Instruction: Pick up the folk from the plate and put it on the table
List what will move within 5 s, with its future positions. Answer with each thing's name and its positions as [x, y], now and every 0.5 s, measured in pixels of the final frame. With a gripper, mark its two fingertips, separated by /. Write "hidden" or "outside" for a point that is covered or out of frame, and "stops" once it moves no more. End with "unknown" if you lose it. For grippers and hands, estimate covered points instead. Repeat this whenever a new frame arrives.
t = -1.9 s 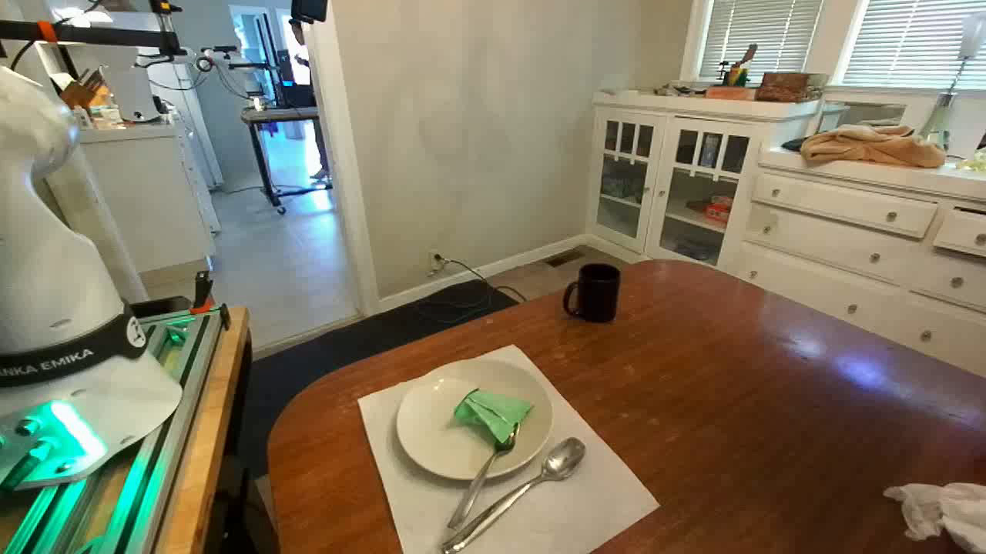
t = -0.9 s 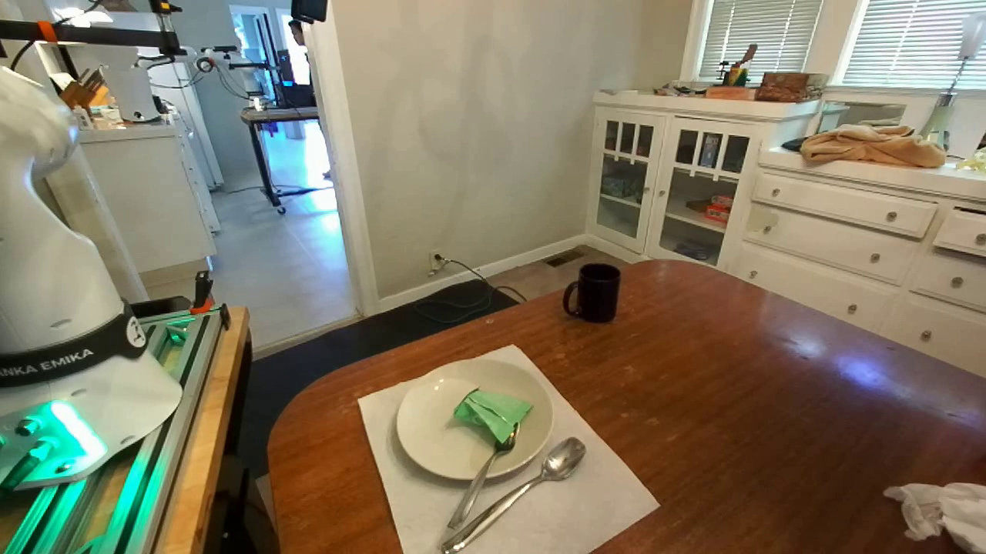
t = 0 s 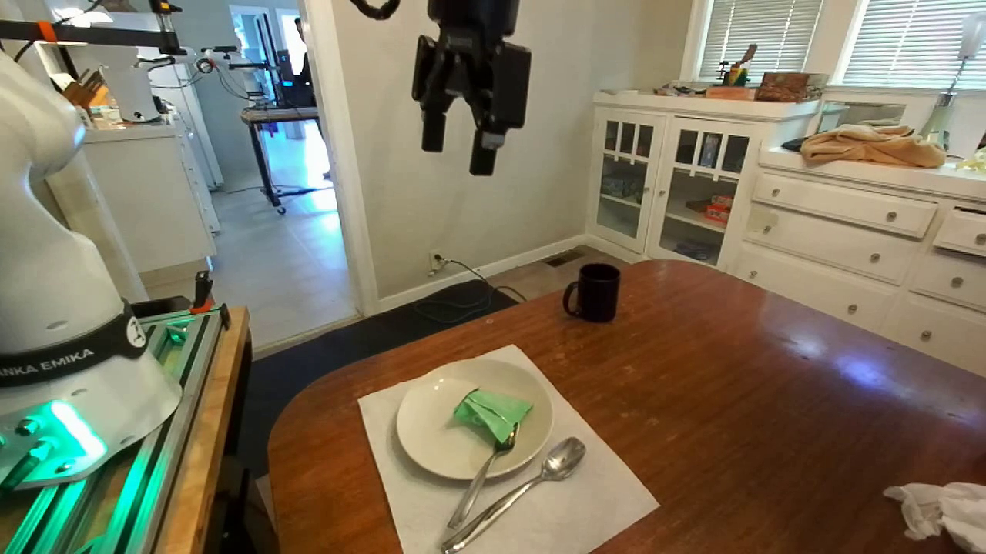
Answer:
gripper: [480, 176]/[433, 154] [510, 278]/[464, 246] [513, 293]/[463, 258] [490, 401]/[433, 355] [472, 457]/[412, 414] [476, 466]/[412, 430] [483, 489]/[418, 455] [486, 493]/[421, 459] [495, 492]/[430, 460] [494, 507]/[439, 478] [491, 522]/[437, 493]

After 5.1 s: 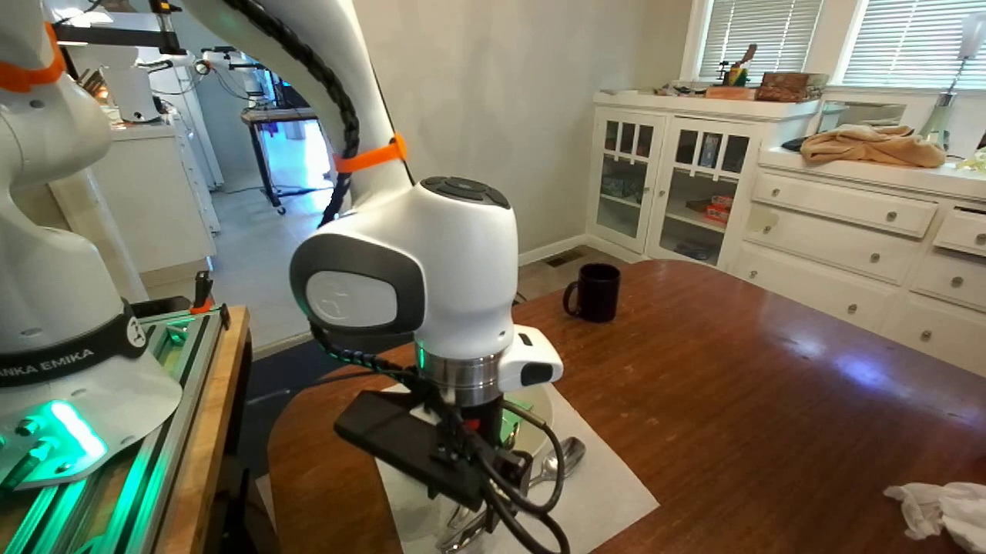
silver fork: [484, 472] [485, 474] [490, 476] [494, 479] [491, 489] [502, 478] [516, 460] [506, 465] [499, 467] [493, 465] [487, 458]
gripper: [491, 523]/[437, 493] [486, 518]/[456, 503] [481, 512]/[469, 506] [484, 517]/[472, 512] [478, 533]/[465, 528] [491, 526]/[477, 523] [515, 490]/[502, 490] [500, 483]/[487, 486] [488, 502]/[475, 505] [484, 499]/[470, 502] [482, 490]/[469, 493]

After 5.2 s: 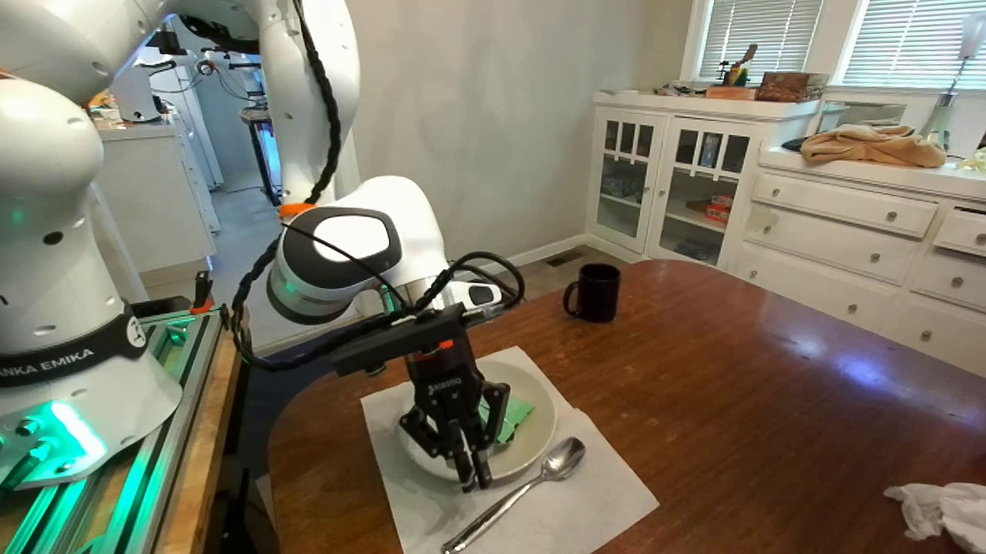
silver fork: [484, 454] [483, 442] [483, 430] [480, 421] [471, 420] [454, 419] [437, 419] [419, 418] [390, 411] [370, 399] [368, 386]
green packet: [496, 414] [489, 404] [481, 394] [473, 389] [463, 390] [450, 387] [437, 383] stops
gripper: [482, 484]/[470, 487] [486, 463]/[473, 465] [475, 456]/[462, 457] [480, 456]/[467, 459] [478, 451]/[465, 455] [463, 449]/[449, 453] [444, 447]/[430, 451] [425, 448]/[411, 452] [391, 441]/[377, 444] [358, 418]/[346, 419] [365, 407]/[353, 407]

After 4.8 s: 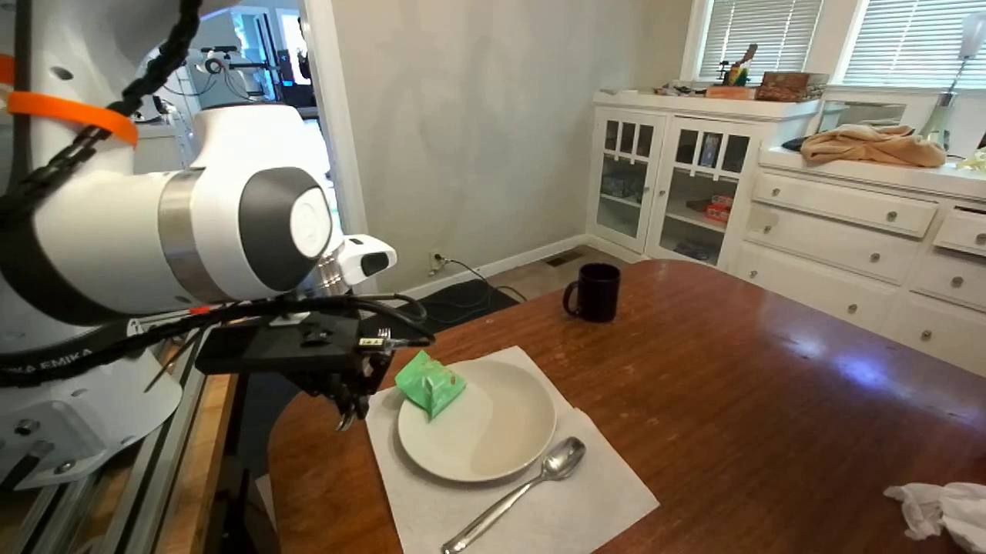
silver fork: [365, 389] [374, 383] [394, 399] [414, 398] [434, 398] [458, 398] [532, 415] hidden hidden hidden hidden
green packet: [430, 385] [430, 385] [430, 385] [438, 396] [447, 408] [454, 419] hidden hidden hidden hidden hidden
gripper: [362, 411]/[349, 411] [371, 407]/[359, 407] [391, 422]/[379, 421] [403, 442]/[392, 441] [430, 447]/[419, 445] [447, 420]/[436, 416] [494, 468]/[484, 460] [522, 491]/[513, 480] [530, 522]/[522, 510] [529, 549]/[521, 536] outside/[521, 547]

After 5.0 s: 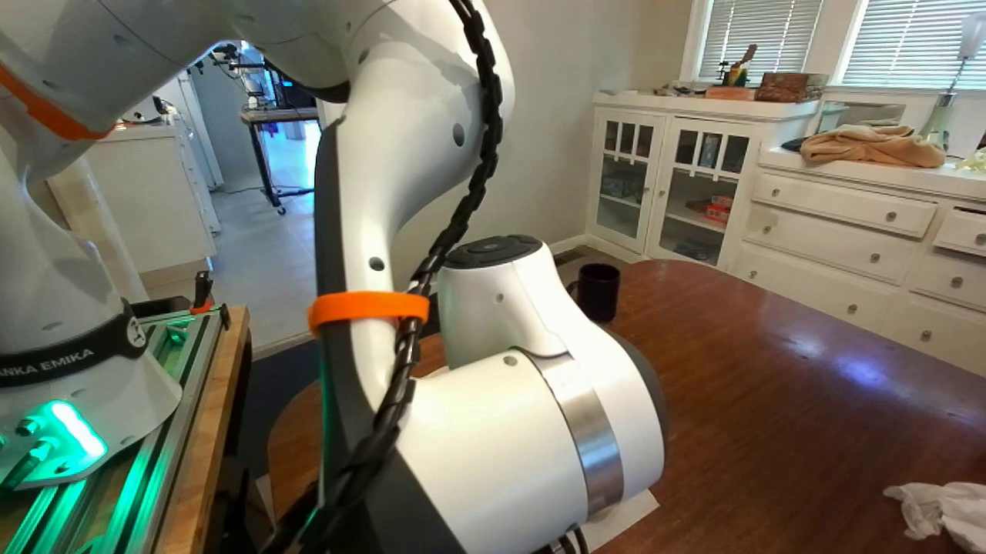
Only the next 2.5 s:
gripper: outside/[521, 547] outside/[517, 551] outside outside/[504, 543] outside/[494, 546] outside/[491, 526]

